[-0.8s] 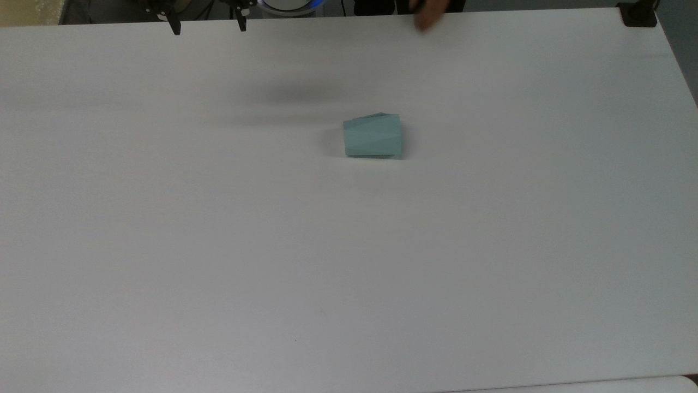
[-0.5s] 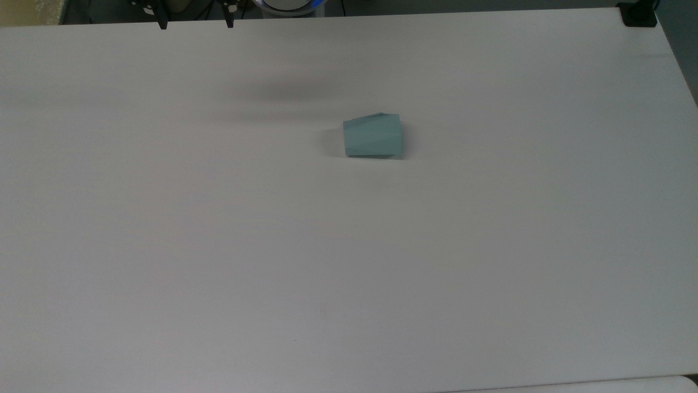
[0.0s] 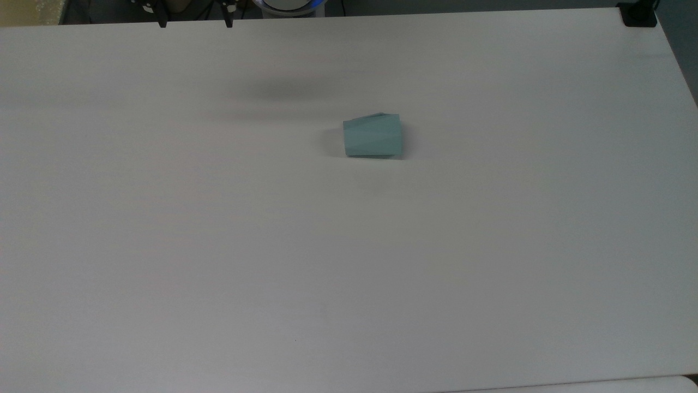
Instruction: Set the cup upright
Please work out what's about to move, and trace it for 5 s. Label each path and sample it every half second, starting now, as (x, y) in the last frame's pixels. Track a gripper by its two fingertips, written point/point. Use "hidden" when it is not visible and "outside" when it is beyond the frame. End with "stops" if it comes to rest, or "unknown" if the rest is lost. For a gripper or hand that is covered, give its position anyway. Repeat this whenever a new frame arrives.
teal faceted mug: (374, 135) (374, 135) (374, 135) (374, 135) (374, 135) (374, 135) (374, 135) (374, 135) (371, 134) (376, 131) (384, 120)
black robot gripper: (164, 26)/(229, 26) (255, 40)/(320, 47) (331, 59)/(387, 75) (378, 68)/(419, 91) (401, 84)/(432, 108) (401, 99)/(427, 123) (385, 113)/(406, 136) (373, 127)/(384, 140) (368, 128)/(371, 133) (369, 125)/(371, 129) (372, 113)/(374, 117)

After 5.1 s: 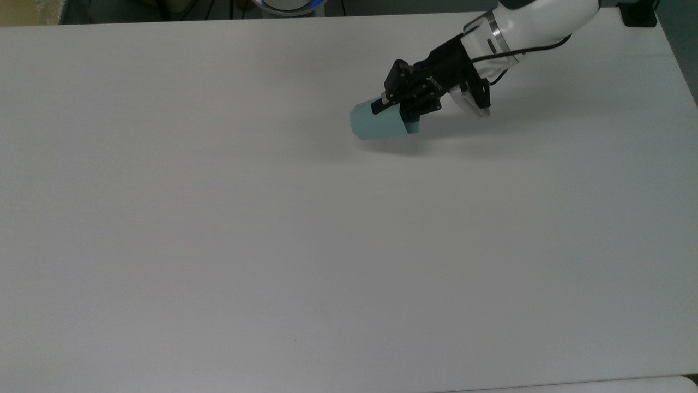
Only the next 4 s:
teal faceted mug: (385, 117) (354, 101) (296, 82) (260, 113) (262, 120) (265, 133) (283, 133) stops
black robot gripper: (373, 110)/(375, 114) (329, 97)/(334, 99) (267, 85)/(272, 86) (232, 110)/(238, 113) (234, 116)/(240, 119) (239, 129)/(244, 131) (256, 129)/(262, 131) (249, 130)/(270, 136) (234, 98)/(278, 111)

